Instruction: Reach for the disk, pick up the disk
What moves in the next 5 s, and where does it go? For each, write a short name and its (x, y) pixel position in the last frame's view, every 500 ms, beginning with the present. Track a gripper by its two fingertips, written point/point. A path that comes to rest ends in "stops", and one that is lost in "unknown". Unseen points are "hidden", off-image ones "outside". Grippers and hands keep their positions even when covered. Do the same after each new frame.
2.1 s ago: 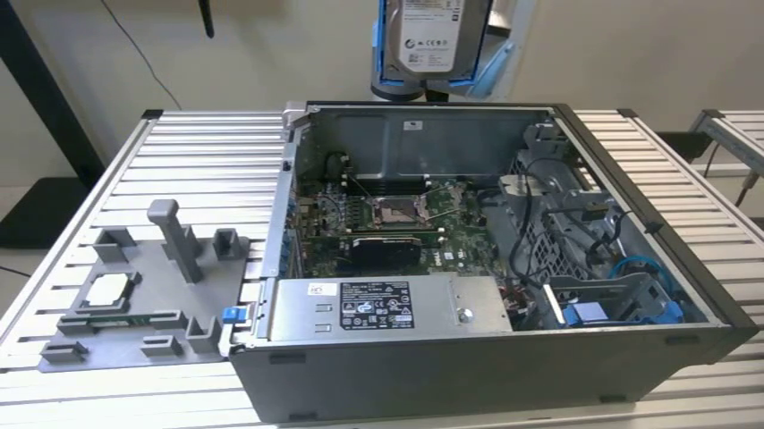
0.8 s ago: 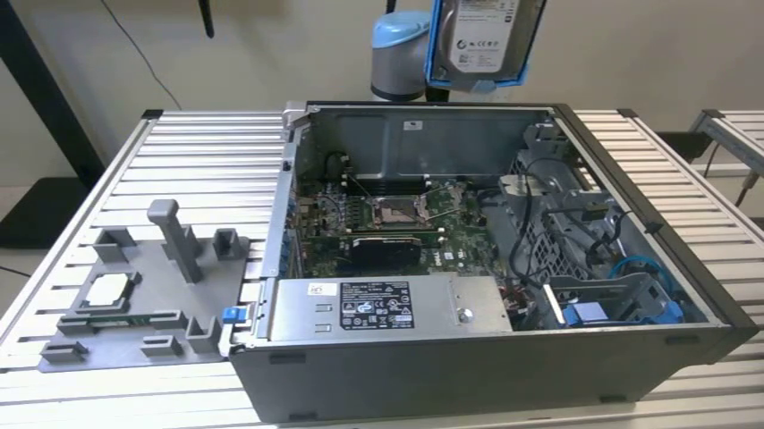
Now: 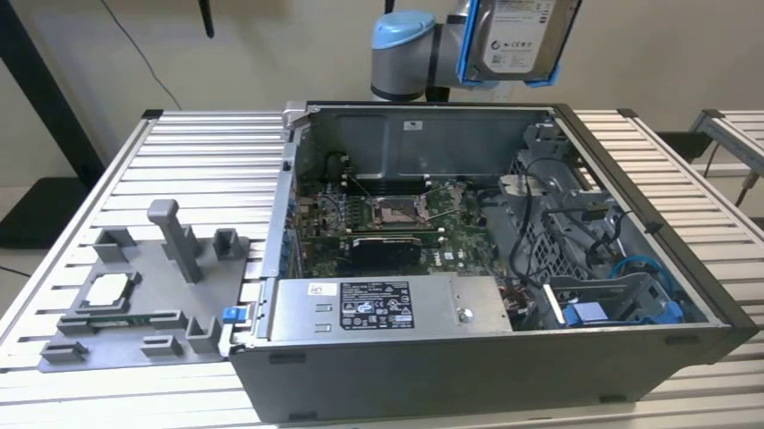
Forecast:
hard disk in blue caddy: (521, 19) (532, 18) (548, 18) (556, 18) (559, 18) (564, 18) (568, 18) (570, 18) (571, 18) (573, 19) (579, 23)

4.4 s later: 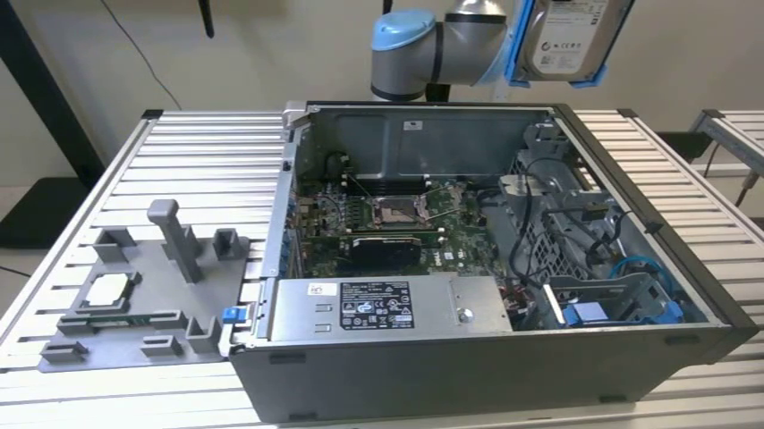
hard disk in blue caddy: (572, 18) (578, 23) (584, 27) (591, 32) (595, 36) (597, 41) (599, 45) (601, 49) (603, 54) (605, 58) (607, 62)
black robot gripper: outside outside outside outside (581, 14)/(575, 8) (582, 19)/(576, 12) (583, 23)/(577, 16) (584, 28)/(578, 21) (585, 32)/(579, 25) (586, 37)/(580, 30) (588, 42)/(582, 35)

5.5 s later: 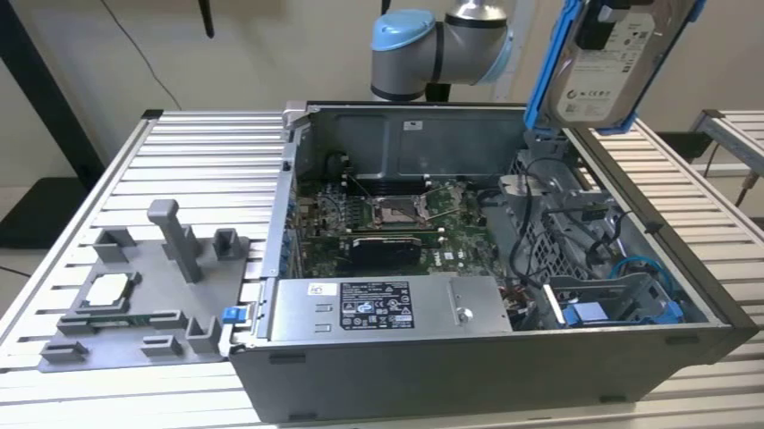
hard disk in blue caddy: (609, 66) (611, 68) (613, 71) (614, 74) (615, 75) (615, 77) (618, 79) (621, 83) (625, 88) (632, 95) (642, 106)
black robot gripper: (590, 46)/(584, 38) (591, 50)/(585, 42) (591, 53)/(585, 45) (592, 56)/(586, 48) (593, 58)/(587, 49) (593, 60)/(587, 51) (595, 63)/(589, 54) (599, 69)/(592, 60) (602, 74)/(595, 65) (610, 83)/(602, 73) (620, 96)/(612, 85)

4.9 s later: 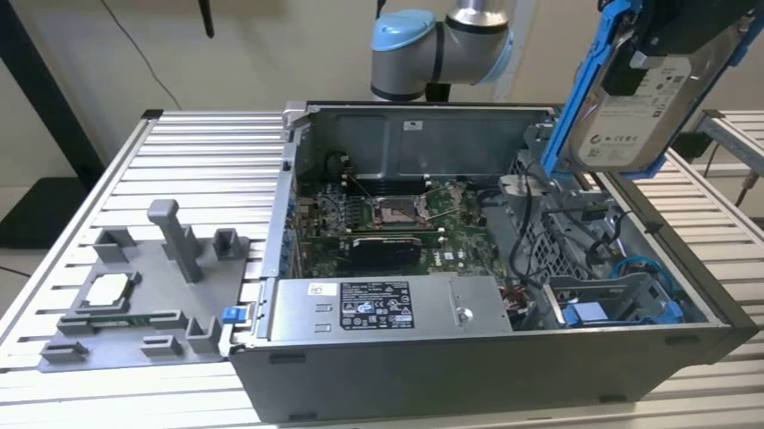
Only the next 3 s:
hard disk in blue caddy: (640, 104) (649, 116) (657, 127) (663, 138) (667, 156) (671, 173) (676, 191)
black robot gripper: (618, 93)/(610, 82) (628, 106)/(619, 94) (636, 119)/(627, 107) (642, 133)/(634, 120) (647, 153)/(639, 139) (653, 173)/(644, 159) (658, 193)/(649, 178)

